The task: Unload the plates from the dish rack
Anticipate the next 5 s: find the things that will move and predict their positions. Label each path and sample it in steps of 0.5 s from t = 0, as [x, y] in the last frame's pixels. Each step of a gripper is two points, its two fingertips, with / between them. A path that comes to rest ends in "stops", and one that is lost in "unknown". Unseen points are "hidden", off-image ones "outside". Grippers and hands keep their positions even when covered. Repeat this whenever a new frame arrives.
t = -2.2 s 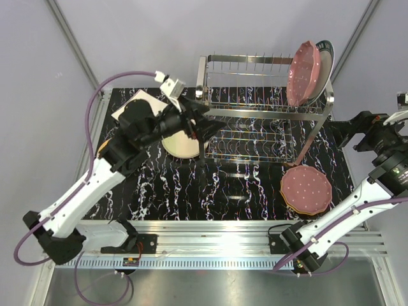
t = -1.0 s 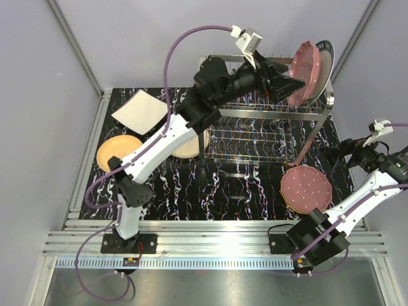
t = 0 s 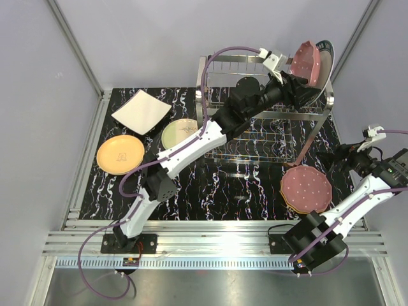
pink polka-dot plate: [303, 73] [303, 73] [304, 73] [305, 73] [304, 71] [301, 68] [298, 59] [294, 50] [287, 37] [282, 35] [279, 37]
robot's left gripper: [306, 80]/[318, 87] [307, 83]/[312, 87] [308, 84]/[311, 87] [311, 87]/[312, 87] [311, 83]/[311, 84] [306, 70]/[306, 70] [297, 54]/[298, 54] [294, 45]/[295, 45] [283, 26]/[283, 26] [278, 26]/[278, 26] [274, 24]/[274, 24]
robot's right gripper: [318, 152]/[336, 146] [318, 152]/[336, 146] [318, 152]/[337, 146] [318, 152]/[337, 146] [317, 152]/[336, 146] [317, 152]/[337, 146] [317, 151]/[337, 144] [316, 151]/[336, 144] [314, 149]/[335, 139] [300, 135]/[319, 119] [287, 98]/[309, 76]

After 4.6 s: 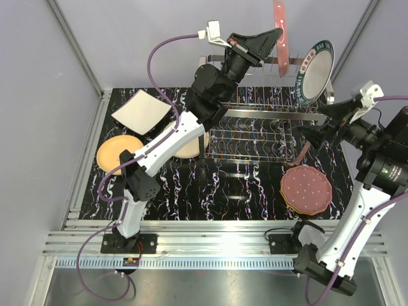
pink polka-dot plate: [280, 36] [278, 37] [277, 40] [275, 40] [267, 41] [261, 48] [269, 65] [272, 58] [271, 54] [268, 70] [264, 129]
robot's left gripper: [277, 27]/[277, 26] [274, 24]/[274, 24] [274, 28]/[274, 28] [271, 29]/[271, 29] [264, 29]/[264, 29] [261, 34]/[261, 33] [259, 30]/[260, 28] [244, 29]/[248, 25] [200, 50]/[212, 53] [171, 81]/[189, 91] [145, 119]/[165, 135]
robot's right gripper: [299, 125]/[318, 108] [271, 97]/[292, 75] [269, 81]/[294, 66] [275, 67]/[283, 63] [272, 64]/[281, 59] [276, 61]/[284, 58] [289, 57]/[294, 57] [293, 48]/[296, 50] [292, 43]/[295, 45] [291, 48]/[293, 50] [279, 113]/[281, 112]

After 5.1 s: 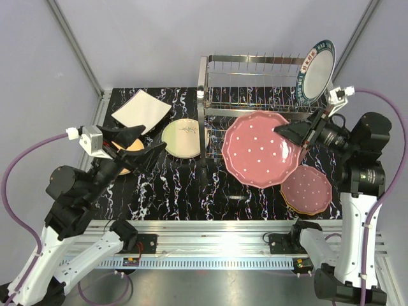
pink polka-dot plate: [263, 149] [269, 169] [280, 171] [294, 165] [302, 173] [309, 183] [310, 186] [310, 187] stops
robot's left gripper: [145, 126]/[165, 142] [143, 143]/[163, 158] [139, 149]/[160, 164] [140, 149]/[162, 165] [140, 149]/[162, 165] [143, 150]/[165, 165] stops
robot's right gripper: [277, 127]/[279, 127] [281, 152]/[284, 153] [295, 159]/[298, 161] [306, 149]/[309, 150] [322, 155]/[325, 155] [318, 166]/[321, 166] [319, 172]/[322, 172] [319, 173]/[322, 174] [320, 174]/[323, 174] [318, 174]/[323, 176] [315, 175]/[325, 178]

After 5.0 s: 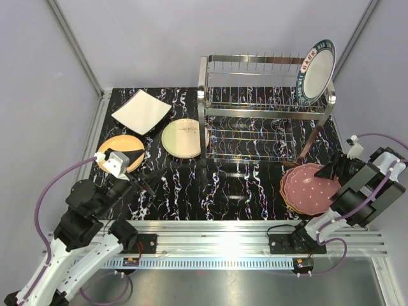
white plate with green lettered rim: [316, 73] [316, 73] [316, 73] [316, 73] [316, 73] [316, 73] [316, 73] [316, 73] [314, 68] [314, 57] [298, 60]
robot's left gripper: [145, 151]/[166, 167] [145, 152]/[166, 168] [146, 152]/[167, 168] [146, 152]/[167, 168] [146, 152]/[167, 168] [148, 151]/[168, 168] [148, 151]/[168, 168] [149, 151]/[169, 168] [147, 152]/[168, 168] [148, 152]/[168, 168] [154, 150]/[173, 165]
robot's right gripper: [315, 175]/[325, 178] [317, 176]/[332, 179] [320, 175]/[338, 176] [326, 170]/[347, 168] [336, 133]/[364, 129] [325, 90]/[350, 88] [317, 76]/[338, 76] [321, 73]/[333, 73] [332, 68]/[332, 68] [334, 50]/[334, 50] [331, 53]/[331, 53]

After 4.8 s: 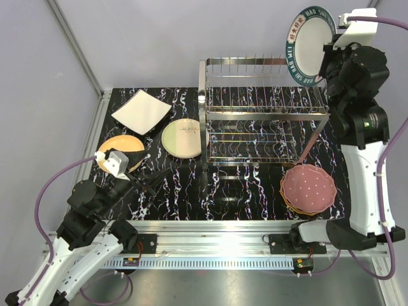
white plate with green lettered rim: [311, 47] [269, 87] [239, 136] [235, 145] [223, 165] [216, 184] [217, 193] [220, 190] stops
robot's left gripper: [149, 151]/[169, 167] [165, 146]/[179, 160] [193, 144]/[201, 157] [209, 148]/[212, 151] [205, 158]/[205, 158] [193, 183]/[193, 184] [198, 189]/[198, 189] [202, 187]/[202, 187] [204, 189]/[204, 189] [193, 180]/[205, 179] [144, 146]/[167, 149]
robot's right gripper: [334, 47]/[334, 47] [297, 80]/[297, 80] [260, 122]/[260, 122] [255, 130]/[255, 130] [252, 148]/[263, 129] [270, 148]/[290, 135] [267, 160]/[285, 147] [267, 162]/[285, 150] [267, 164]/[285, 152] [268, 164]/[285, 152] [283, 155]/[306, 146]

